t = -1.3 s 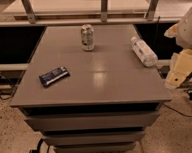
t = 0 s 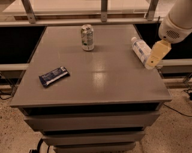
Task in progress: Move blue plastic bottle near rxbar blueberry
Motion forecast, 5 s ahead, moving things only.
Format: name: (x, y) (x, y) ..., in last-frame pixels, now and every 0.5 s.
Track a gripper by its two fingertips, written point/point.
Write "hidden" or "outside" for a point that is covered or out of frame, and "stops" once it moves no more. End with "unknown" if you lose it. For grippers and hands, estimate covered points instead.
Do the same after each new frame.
clear plastic bottle with blue label: (144, 52) (144, 52) (144, 51) (145, 48) (145, 47) (142, 44) (138, 41) (130, 42) (119, 50) (107, 59) (95, 69)
robot gripper: (148, 67)/(161, 35) (143, 63)/(156, 37) (139, 60)/(152, 39) (135, 59)/(148, 41) (136, 56)/(144, 44) (138, 53)/(143, 42) (136, 50)/(141, 39) (130, 54)/(135, 40) (121, 61)/(127, 45) (111, 71)/(114, 54) (101, 80)/(102, 62)

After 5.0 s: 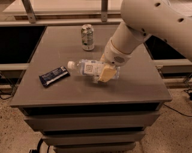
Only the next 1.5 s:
clear plastic bottle with blue label: (95, 69) (87, 71) (83, 74) (81, 77)
robot gripper: (101, 80)/(102, 62) (94, 82)/(94, 64) (90, 86)/(90, 65) (88, 89)/(88, 66)

